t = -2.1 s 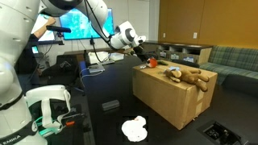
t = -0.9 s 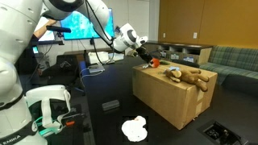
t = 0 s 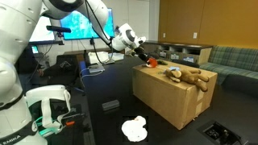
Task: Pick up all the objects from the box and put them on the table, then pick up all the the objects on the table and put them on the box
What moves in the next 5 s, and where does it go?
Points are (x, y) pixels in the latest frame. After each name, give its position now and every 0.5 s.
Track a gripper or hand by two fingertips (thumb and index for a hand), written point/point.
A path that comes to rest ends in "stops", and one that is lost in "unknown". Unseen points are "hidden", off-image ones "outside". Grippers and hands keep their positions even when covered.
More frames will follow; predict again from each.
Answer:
red radish plush toy: (154, 63) (151, 63) (143, 66) (136, 69) (125, 82) (117, 97) (120, 102) (125, 106) (127, 108) stops
human hand on the left: outside outside outside (28, 19)/(32, 21) (30, 25)/(34, 26) (32, 31)/(36, 33) (32, 33)/(37, 34) (32, 32)/(37, 32) (30, 33)/(36, 33) (30, 36)/(35, 37) (31, 38)/(35, 39)
gripper: (149, 64)/(149, 64) (145, 65)/(144, 65) (143, 59)/(143, 59) (132, 60)/(132, 60) (120, 81)/(119, 81) (112, 95)/(112, 94) (115, 101)/(115, 100) (118, 103)/(115, 100) (116, 101)/(111, 96) (109, 102)/(105, 96) (105, 104)/(101, 98)

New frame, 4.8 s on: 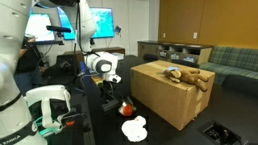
dark grey rectangular block: (110, 105) (110, 105) (111, 105) (112, 105) (112, 105) (112, 106) (111, 106) (110, 106) (110, 106) (110, 105) (110, 100)
human hand on the left: (31, 38)/(35, 39) outside outside (32, 37)/(35, 38) (32, 37)/(35, 39) (31, 37)/(34, 39) outside (32, 46)/(36, 47) (32, 46)/(35, 47) outside (34, 29)/(38, 30)
gripper: (106, 103)/(102, 97) (105, 105)/(100, 98) (107, 105)/(102, 98) (108, 104)/(103, 98) (112, 106)/(106, 100) (116, 108)/(109, 102) (116, 110)/(109, 104) (114, 112)/(107, 105) (113, 112)/(108, 108) (112, 111)/(108, 107) (110, 105)/(105, 102)

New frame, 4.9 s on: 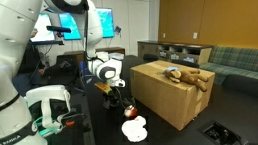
dark grey rectangular block: (108, 102) (114, 94) (120, 85) (126, 76) (131, 68) (138, 62) (145, 62) (150, 64) stops
human hand on the left: (33, 31)/(37, 32) (34, 24)/(38, 25) (34, 16)/(38, 17) (35, 9)/(39, 10) (40, 8)/(44, 10) (46, 10)/(50, 11) (51, 14)/(55, 15) (52, 17)/(56, 18) (49, 18)/(53, 19) outside outside
gripper: (111, 108)/(106, 104) (109, 98)/(104, 95) (114, 88)/(110, 86) (122, 75)/(119, 73) (127, 65)/(125, 64) (134, 61)/(132, 59) (142, 61)/(139, 59) (148, 66)/(145, 64) (149, 65)/(146, 63) (149, 63)/(146, 61) (147, 62)/(144, 61)

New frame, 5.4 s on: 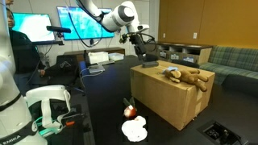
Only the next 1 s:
gripper: (146, 60)/(141, 60) (134, 61)/(131, 60) (120, 67)/(119, 63)

